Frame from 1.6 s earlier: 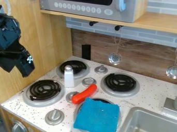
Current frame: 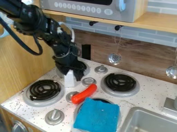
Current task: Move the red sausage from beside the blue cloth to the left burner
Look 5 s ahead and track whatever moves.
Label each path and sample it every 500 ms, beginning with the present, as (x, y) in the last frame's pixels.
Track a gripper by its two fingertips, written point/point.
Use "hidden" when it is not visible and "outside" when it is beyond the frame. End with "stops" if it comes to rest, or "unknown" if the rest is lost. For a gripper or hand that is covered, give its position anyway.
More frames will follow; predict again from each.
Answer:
red sausage: (85, 94) (85, 94) (85, 94) (85, 94) (85, 94) (79, 90) (72, 82) (64, 75) (56, 71) (48, 73) (38, 76)
black robot gripper: (65, 74)/(78, 80) (68, 80)/(81, 86) (71, 85)/(84, 91) (73, 90)/(86, 96) (76, 92)/(90, 97) (75, 90)/(84, 93) (67, 82)/(77, 86) (60, 74)/(70, 78) (52, 70)/(62, 74) (43, 72)/(52, 76) (33, 74)/(42, 79)

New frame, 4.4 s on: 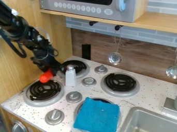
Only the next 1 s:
red sausage: (50, 73) (40, 76) (40, 81)
black robot gripper: (45, 72)/(54, 76) (35, 74)/(44, 78) (35, 77)/(45, 81)

